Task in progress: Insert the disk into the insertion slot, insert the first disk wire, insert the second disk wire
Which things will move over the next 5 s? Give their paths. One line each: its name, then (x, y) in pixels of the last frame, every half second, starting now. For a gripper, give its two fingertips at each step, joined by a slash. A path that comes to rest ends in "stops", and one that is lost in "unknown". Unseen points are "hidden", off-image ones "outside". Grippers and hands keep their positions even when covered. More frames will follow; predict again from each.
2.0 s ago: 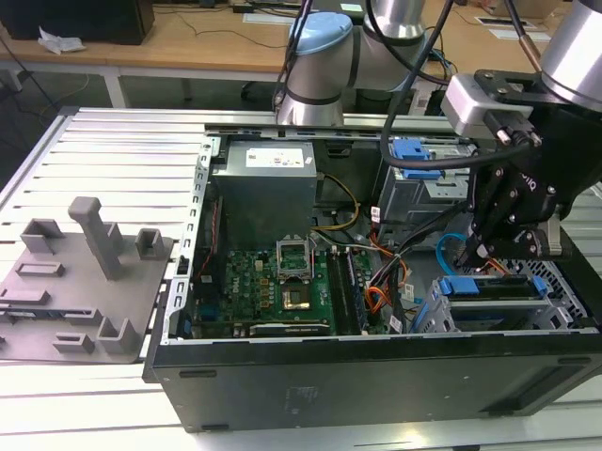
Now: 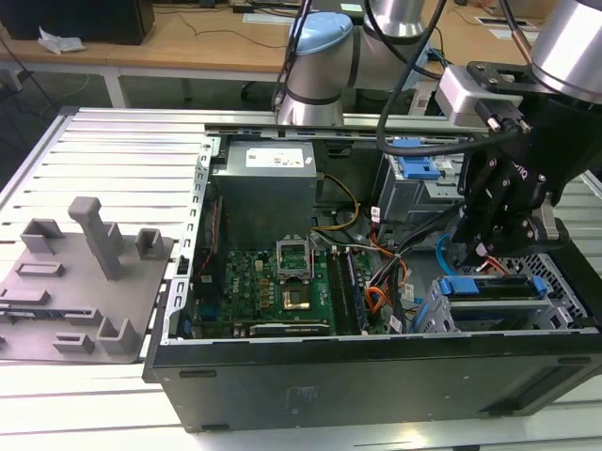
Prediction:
gripper: (464, 237)/(473, 256) (463, 237)/(475, 257) (464, 234)/(476, 253) (463, 229)/(475, 248) (462, 227)/(473, 246) (463, 223)/(474, 241) (467, 225)/(478, 243) (467, 226)/(477, 244) (472, 235)/(472, 235) (471, 234)/(472, 236) (468, 232)/(474, 242)

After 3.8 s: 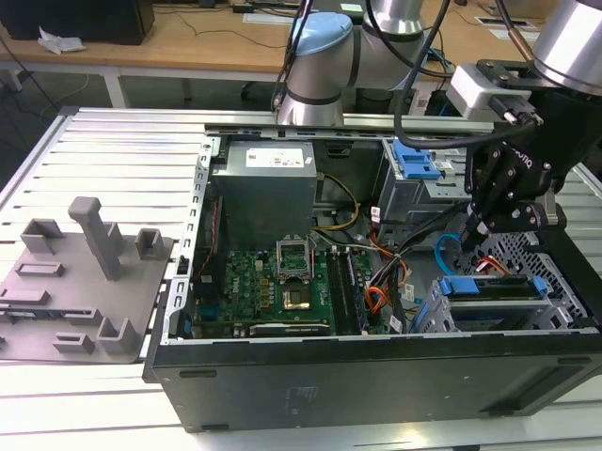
blue SATA data cable: (450, 252) (450, 252) (451, 252) (451, 252) (451, 251) (451, 250) (454, 252) (458, 254) (462, 256) stops
gripper: (472, 235)/(472, 235) (472, 235)/(472, 235) (469, 230)/(475, 240) (468, 234)/(474, 244) (470, 237)/(472, 242) (470, 237)/(472, 242) (475, 248)/(478, 252) (480, 257)/(483, 262) (494, 260)/(497, 265) stops

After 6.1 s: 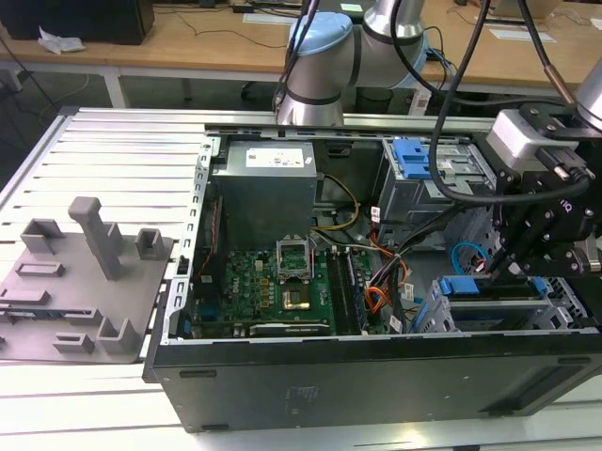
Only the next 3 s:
gripper: (499, 266)/(502, 271) (498, 267)/(501, 271) (498, 272)/(501, 276) (497, 272)/(500, 278) (502, 260)/(509, 270) (511, 256)/(511, 256) (507, 256)/(508, 256)

